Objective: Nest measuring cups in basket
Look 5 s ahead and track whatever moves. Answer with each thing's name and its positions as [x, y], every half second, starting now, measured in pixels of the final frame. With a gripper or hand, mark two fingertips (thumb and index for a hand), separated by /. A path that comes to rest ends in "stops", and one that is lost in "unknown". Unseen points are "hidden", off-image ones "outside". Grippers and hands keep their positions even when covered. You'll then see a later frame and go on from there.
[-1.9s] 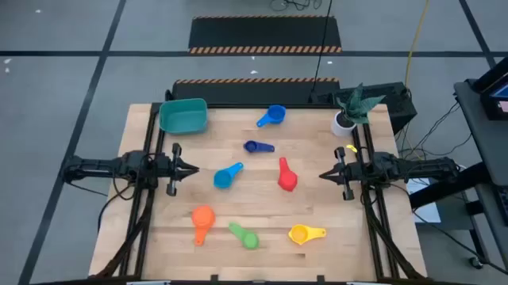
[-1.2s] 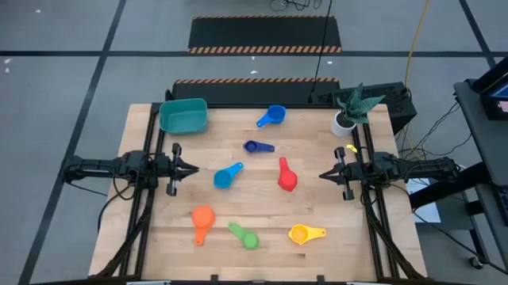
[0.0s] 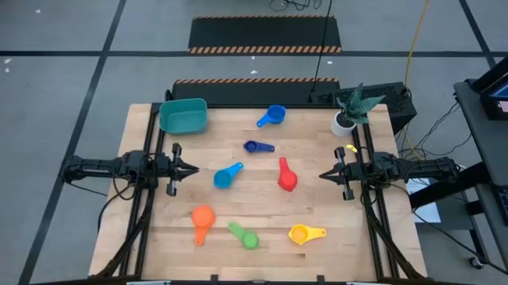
robot's left gripper: [199, 170]/[199, 172] [199, 170]/[199, 172] [199, 169]/[199, 171] [199, 169]/[199, 171] [199, 170]/[199, 172] [199, 170]/[199, 172] [199, 169]/[199, 171] [198, 167]/[197, 169] [195, 163]/[195, 165] [193, 159]/[193, 161] [213, 178]/[213, 180]
robot's right gripper: [319, 178]/[319, 178] [319, 178]/[319, 178] [319, 178]/[319, 178] [319, 178]/[319, 178] [319, 178]/[319, 178] [319, 178]/[319, 178] [319, 178]/[319, 178] [319, 178]/[319, 178] [319, 178]/[319, 178] [319, 176]/[319, 176] [318, 166]/[318, 166]

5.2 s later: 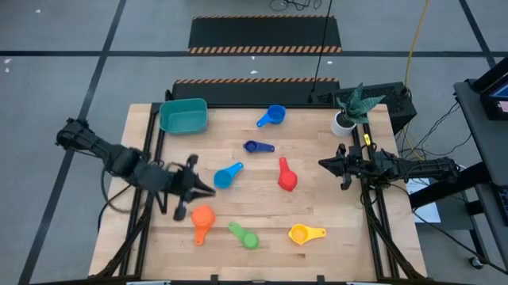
orange measuring cup: [202, 222] [202, 222] [202, 222] [202, 222] [202, 222] [203, 221] [206, 217] [221, 205] [236, 199] [262, 210] [266, 205]
robot's left gripper: [217, 195]/[217, 197] [216, 240]/[216, 243] [211, 262]/[211, 265] [202, 248]/[201, 259] [198, 239]/[198, 247] [199, 231]/[199, 239] [201, 231]/[201, 232] [216, 222]/[216, 222] [231, 221]/[231, 221] [254, 227]/[254, 228] [255, 215]/[255, 215]
robot's right gripper: [318, 163]/[318, 163] [319, 160]/[319, 160] [319, 160]/[319, 160] [319, 160]/[319, 160] [318, 161]/[318, 161] [318, 161]/[318, 161] [318, 161]/[318, 161] [318, 161]/[318, 161] [317, 162]/[317, 162] [316, 167]/[316, 167] [315, 176]/[315, 176]

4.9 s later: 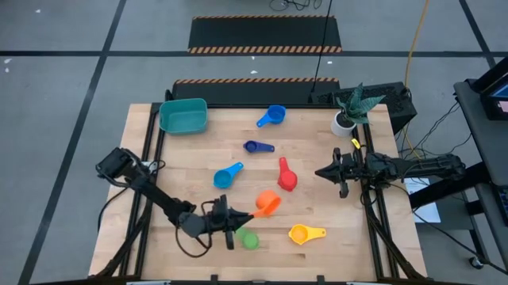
orange measuring cup: [266, 204] [268, 207] [270, 203] [271, 199] [269, 193] [266, 191] [258, 192] [253, 192] stops
robot's left gripper: [254, 216]/[254, 216] [257, 213]/[257, 213] [258, 212]/[258, 212] [257, 206]/[258, 207] [256, 203]/[258, 205] [251, 199]/[256, 205] [241, 192]/[247, 198] [249, 192]/[253, 201] [249, 178]/[255, 190] [233, 188]/[235, 194] [222, 188]/[223, 191]
robot's right gripper: [315, 174]/[315, 174] [314, 177]/[314, 177] [314, 178]/[314, 178] [314, 178]/[314, 178] [314, 178]/[314, 178] [314, 178]/[314, 178] [314, 179]/[314, 179] [314, 177]/[314, 177] [314, 177]/[314, 177] [314, 172]/[314, 172] [314, 162]/[314, 162]

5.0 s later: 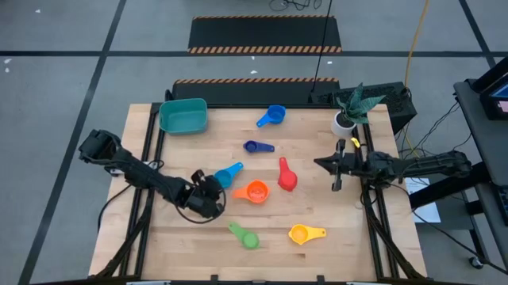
royal blue measuring cup: [272, 116] [272, 116] [272, 116] [272, 116] [272, 116] [272, 116] [274, 114] [276, 115] [282, 128] [286, 152] [285, 178]
light blue measuring cup: [227, 176] [229, 172] [231, 165] stops
human hand: outside outside outside outside [303, 283]/[310, 279] [308, 274]/[310, 266] [308, 275]/[311, 268] [308, 276]/[311, 269] outside outside outside
robot's left gripper: [222, 188]/[223, 191] [222, 184]/[222, 185] [226, 176]/[226, 177] [239, 180]/[239, 180] [241, 178]/[242, 179] [242, 173]/[243, 174] [243, 172]/[243, 173] [243, 172]/[243, 173] [245, 172]/[245, 173] [251, 183]/[252, 187] [259, 185]/[260, 197]
robot's right gripper: [314, 162]/[314, 162] [313, 153]/[313, 153] [305, 151]/[305, 150] [279, 131]/[281, 126] [275, 120]/[275, 114] [280, 121]/[279, 115] [282, 119]/[281, 114] [282, 118]/[281, 118] [287, 134]/[287, 134] [292, 162]/[292, 161] [290, 189]/[290, 189]

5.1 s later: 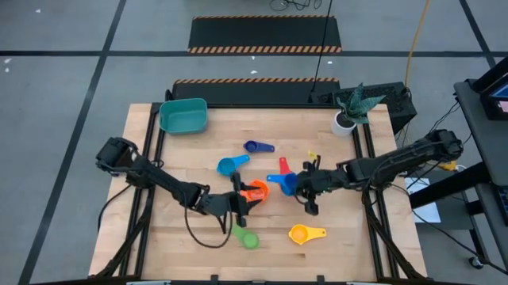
royal blue measuring cup: [285, 183] [280, 199] [279, 201] [279, 203] [279, 205] [281, 208] [271, 196] [260, 192] stops
robot's left gripper: [261, 189]/[262, 200] [267, 190]/[268, 200] [265, 190]/[266, 200] [264, 191]/[265, 199] [266, 198]/[266, 199] [266, 201]/[265, 202] [255, 193]/[255, 194] [247, 190]/[247, 190] stops
robot's right gripper: [290, 193]/[290, 193] [286, 207]/[286, 207] [286, 210]/[286, 210] [286, 212]/[286, 211] [286, 212]/[286, 211] [285, 214]/[283, 206] [290, 210]/[287, 197] [292, 204]/[289, 191] stops

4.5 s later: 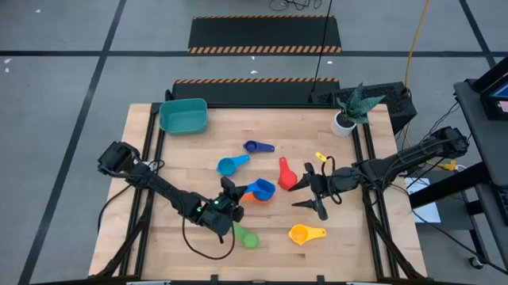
robot's left gripper: [247, 187]/[247, 187] [247, 187]/[247, 188] [244, 184]/[244, 190] [235, 179]/[237, 188] [236, 186]/[239, 197] [244, 186]/[248, 197] [244, 187]/[248, 199] [239, 186]/[244, 201] [238, 186]/[242, 198] [242, 190]/[244, 198] [242, 189]/[244, 198]

